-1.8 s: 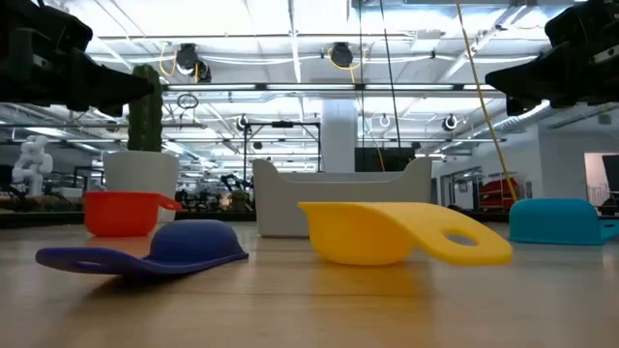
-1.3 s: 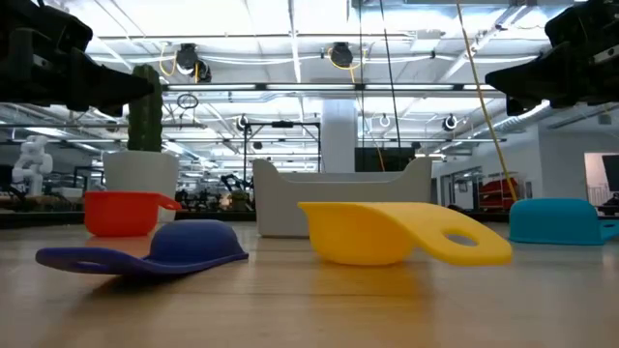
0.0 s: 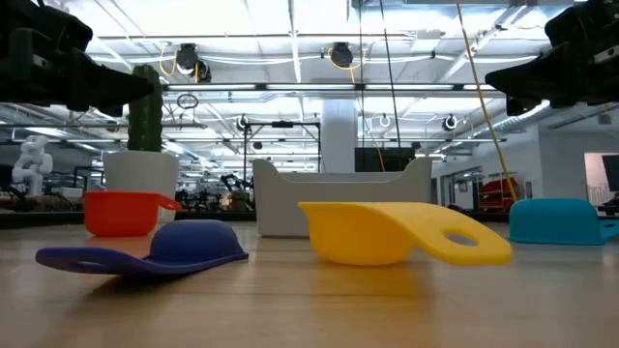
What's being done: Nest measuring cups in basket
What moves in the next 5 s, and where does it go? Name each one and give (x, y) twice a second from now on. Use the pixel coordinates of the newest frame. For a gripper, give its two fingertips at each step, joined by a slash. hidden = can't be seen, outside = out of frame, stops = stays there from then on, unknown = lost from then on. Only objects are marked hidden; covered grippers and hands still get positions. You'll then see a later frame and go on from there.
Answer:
robot's left gripper: (154, 89)/(147, 85) (154, 88)/(147, 85) (154, 88)/(147, 85) (154, 89)/(147, 85) (154, 88)/(147, 85) (154, 88)/(147, 85) (154, 88)/(147, 85) (154, 88)/(147, 85) (154, 88)/(147, 85) (154, 88)/(147, 85) (154, 69)/(148, 64)
robot's right gripper: (491, 89)/(491, 89) (491, 89)/(491, 89) (491, 89)/(491, 89) (491, 89)/(491, 89) (491, 89)/(491, 89) (491, 89)/(491, 89) (490, 77)/(490, 77) (492, 23)/(492, 23) outside outside outside

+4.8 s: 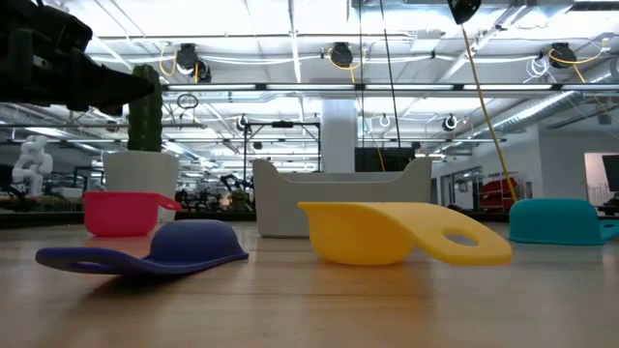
red measuring cup: (125, 212) (125, 212) (125, 212) (125, 212) (125, 212) (125, 212) (125, 212) (125, 212) (125, 212) (125, 212) (142, 213)
robot's left gripper: (154, 88)/(147, 85) (145, 57)/(136, 49) (130, 8)/outside (101, 59)/(80, 42) outside outside outside outside outside outside outside

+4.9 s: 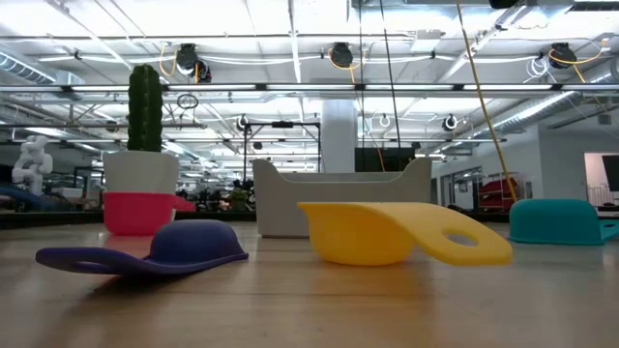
coral measuring cup: hidden (4, 68) (70, 36) (202, 15) (271, 35) (294, 36) (304, 19) (329, 23) (323, 33) (318, 35) (312, 28)
robot's right gripper: outside outside outside (478, 10)/(478, 10) (435, 65)/(435, 65) (427, 80)/(426, 80) (471, 5)/(449, 27) outside outside outside outside

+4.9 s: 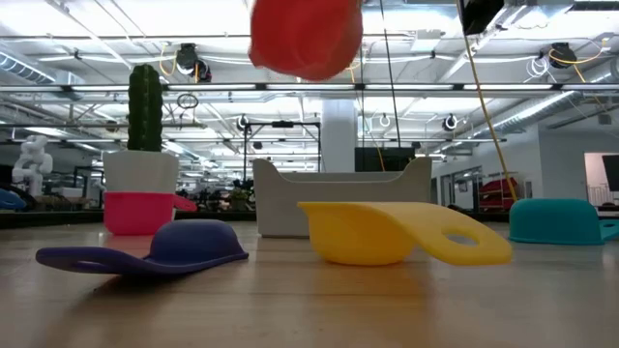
coral measuring cup: (307, 22) (336, 51) (342, 40) (349, 29) (338, 37) (313, 59) (305, 93) (307, 135) (299, 110) (311, 36) (348, 38)
robot's left gripper: outside outside outside outside outside outside (204, 11)/(202, 14) (205, 9)/(202, 10) (209, 9)/(208, 9) (247, 20)/(243, 26) (300, 1)/(299, 27)
robot's right gripper: outside outside outside outside outside outside (325, 57)/(325, 57) (340, 103)/(340, 104) (336, 69)/(336, 70) outside (415, 1)/(415, 1)

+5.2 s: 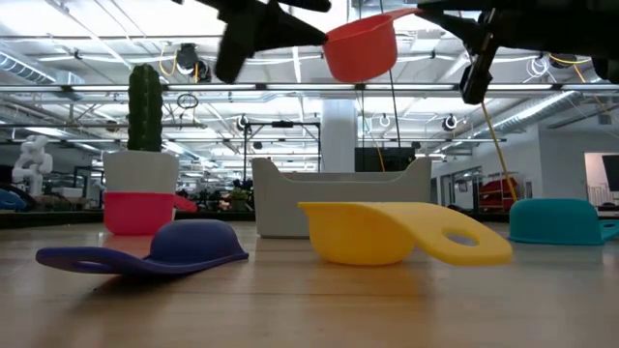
coral measuring cup: (365, 47) (369, 52) (363, 49) (351, 41) (339, 34) (336, 27) (339, 17) (341, 25) (339, 26) (339, 23) (342, 37)
robot's left gripper: (328, 7)/(326, 39) (340, 44)/(336, 66) (338, 66)/(338, 69) (329, 78)/(329, 79) (302, 26)/(301, 27) (294, 9)/(293, 9) outside (297, 6)/(296, 6) (293, 3)/(292, 3) outside (307, 34)/(300, 36)
robot's right gripper: (416, 5)/(416, 5) (416, 7)/(416, 7) (414, 21)/(414, 22) (418, 40)/(414, 71) outside/(422, 13) outside outside outside outside outside outside

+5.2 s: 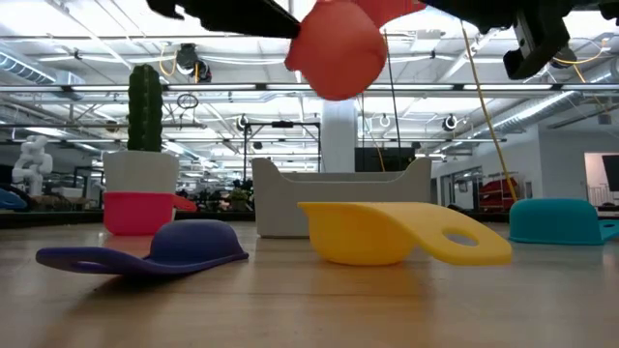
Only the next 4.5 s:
coral measuring cup: (343, 44) (354, 83) (342, 106) (339, 136) (331, 151) (324, 165) (317, 180) (318, 182) (318, 184) (318, 187)
robot's left gripper: (304, 34)/(297, 33) (260, 32)/(254, 20) (228, 42)/(218, 22) (232, 70)/(221, 56) (223, 63)/(209, 48) (220, 58)/(205, 43) stops
robot's right gripper: outside (415, 16)/(415, 16) (391, 43)/(391, 43) (377, 74)/(377, 74) (355, 103)/(355, 103) (342, 114)/(342, 114) (347, 127)/(346, 127) (353, 138)/(349, 132) (359, 146)/(356, 141) (366, 155)/(362, 150)

